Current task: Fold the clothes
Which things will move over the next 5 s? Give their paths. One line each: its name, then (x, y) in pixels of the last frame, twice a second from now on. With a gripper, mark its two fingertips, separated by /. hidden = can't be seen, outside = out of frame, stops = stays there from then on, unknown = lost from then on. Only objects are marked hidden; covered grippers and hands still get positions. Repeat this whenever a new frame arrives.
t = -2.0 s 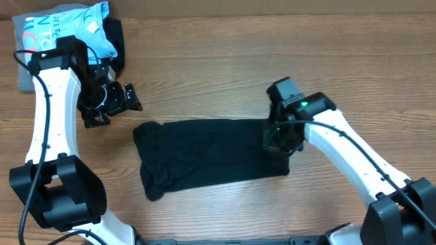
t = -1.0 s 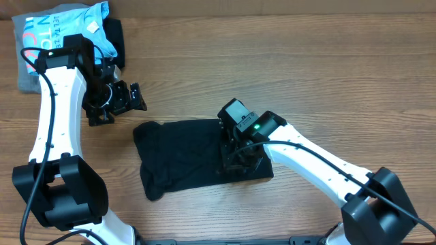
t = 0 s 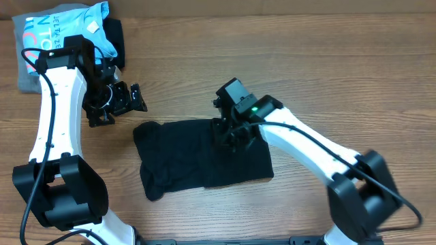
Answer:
black shirt: (200, 155) (201, 155) (208, 148) (214, 146) (220, 145) (231, 143) (243, 141) (253, 139) (253, 139) (251, 140) (224, 137)
robot's left gripper: (115, 122)/(146, 108) (116, 122)/(147, 109) (117, 125)/(147, 111) (117, 125)/(147, 111) (117, 125)/(147, 112) (126, 129)/(155, 117) (169, 134)/(191, 129) (184, 139)/(207, 137) (189, 140)/(211, 136) (199, 148)/(199, 148) (151, 127)/(152, 127)
robot's right gripper: (212, 144)/(212, 144) (209, 140)/(209, 140) (249, 108)/(249, 108) (256, 138)/(257, 138) (264, 150)/(264, 150) (291, 141)/(291, 141) (294, 126)/(320, 145) (296, 129)/(323, 147) (296, 129)/(323, 147) (295, 130)/(322, 147) (262, 125)/(291, 136)

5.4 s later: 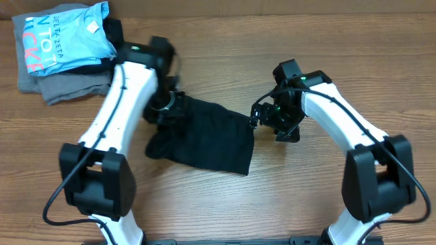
black shirt: (203, 135) (227, 142) (237, 144) (236, 142) (236, 142) (236, 142) (236, 142) (236, 142) (236, 142) (240, 142) (250, 146)
robot's left gripper: (178, 124)/(179, 124) (226, 130)/(229, 131) (239, 143)/(251, 146) (264, 151)/(288, 162) (254, 144)/(281, 155) (154, 111)/(190, 108) (148, 146)/(180, 142) stops
robot's right gripper: (248, 130)/(277, 140) (247, 134)/(275, 144) (266, 129)/(294, 143) (309, 109)/(334, 129) (325, 104)/(349, 127) (274, 120)/(302, 128) (231, 131)/(261, 131) (233, 135)/(256, 135) (267, 126)/(267, 126) (278, 140)/(279, 140) (291, 162)/(301, 162)

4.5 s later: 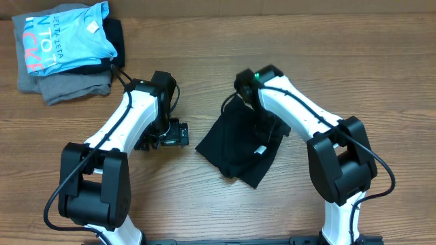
black shirt: (240, 142) (250, 146) (249, 146) (249, 146) (249, 148) (250, 154) (255, 167) (260, 174) (260, 174) (260, 174) (275, 178)
robot's right gripper: (278, 140)/(279, 140) (291, 162)/(301, 162) (266, 145)/(295, 149) (227, 174)/(256, 162) (237, 176)/(242, 174) (250, 188)/(250, 188) (270, 213)/(270, 213) (257, 181)/(293, 187) (246, 150)/(268, 154) (248, 156)/(256, 158) (276, 160)/(284, 161)

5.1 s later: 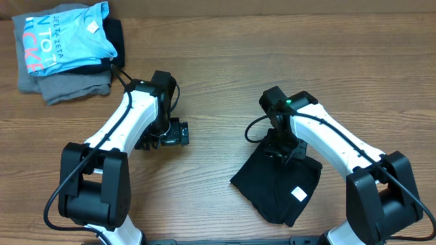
black shirt: (278, 178) (278, 178) (278, 178) (278, 178) (279, 178) (280, 179) (246, 146) (201, 100) (152, 56) (117, 28) (89, 25)
robot's left gripper: (149, 148)/(181, 143) (149, 148)/(181, 143) (151, 147)/(183, 142) (194, 135)/(220, 137) (241, 155)/(261, 161) (259, 168)/(266, 168) (247, 147)/(248, 147) (179, 101)/(180, 101) (124, 54)/(126, 54) (98, 24)/(99, 23) (65, 22)/(66, 22)
robot's right gripper: (275, 159)/(290, 162) (288, 182)/(301, 185) (289, 179)/(321, 192) (280, 159)/(314, 176) (289, 140)/(323, 159) (296, 143)/(330, 162) (301, 148)/(336, 167) (302, 149)/(338, 168) (302, 150)/(338, 169) (303, 152)/(339, 171) (304, 157)/(340, 176)

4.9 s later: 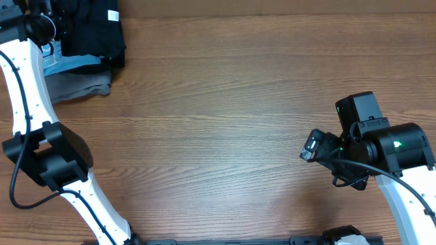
black shirt: (91, 25) (77, 27) (63, 31) (60, 34) (58, 35) stops
robot's left gripper: (67, 22)/(69, 21) (49, 30)/(51, 29) (31, 36)/(34, 35) (19, 50)/(39, 41) outside (52, 26)/(53, 25) (40, 23)/(68, 10) outside (78, 73)/(124, 80) (109, 175)/(156, 179) (108, 224)/(158, 221)
robot's right gripper: (304, 155)/(340, 175) (308, 161)/(345, 182) (308, 161)/(345, 181) (308, 161)/(345, 181) (308, 159)/(345, 179) (309, 159)/(346, 179) (309, 157)/(345, 177) (319, 146)/(357, 167) (340, 180)/(377, 198) (340, 186)/(375, 202) (335, 166)/(367, 181)

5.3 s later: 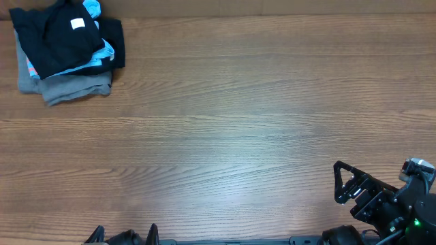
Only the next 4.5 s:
robot's left gripper: (106, 225)/(155, 221) (114, 236)/(161, 230) (115, 237)/(161, 230) (115, 237)/(161, 230) (115, 237)/(161, 230) (115, 237)/(161, 230) (115, 237)/(161, 230) (115, 237)/(161, 230) (102, 239)/(149, 227) (98, 185)/(146, 188)
robot's right gripper: (335, 165)/(368, 180) (335, 165)/(368, 180) (339, 151)/(371, 163) (322, 134)/(353, 139) (321, 133)/(356, 130) (313, 137)/(347, 136) stops

